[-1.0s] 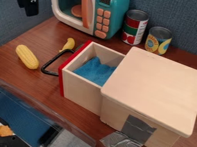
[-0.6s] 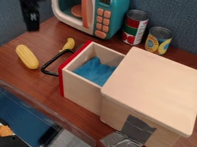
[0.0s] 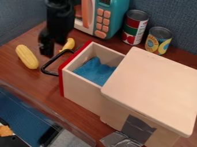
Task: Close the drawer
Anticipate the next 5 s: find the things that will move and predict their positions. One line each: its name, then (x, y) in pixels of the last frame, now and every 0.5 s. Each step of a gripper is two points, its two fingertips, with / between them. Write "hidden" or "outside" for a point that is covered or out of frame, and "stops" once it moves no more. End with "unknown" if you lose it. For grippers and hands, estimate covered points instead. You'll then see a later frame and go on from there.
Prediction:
wooden drawer with red front: (90, 74) (90, 74) (90, 74) (90, 74) (90, 74) (92, 75) (105, 81) (123, 89) (135, 95) stops
black robot gripper: (48, 57)/(62, 44) (46, 51)/(66, 42) (38, 49)/(57, 40) (32, 50)/(50, 40) (32, 59)/(49, 50) (36, 66)/(53, 56) (51, 77)/(66, 67) (67, 86)/(81, 76) (78, 89)/(92, 79) (63, 75)/(76, 65) (39, 57)/(48, 48)

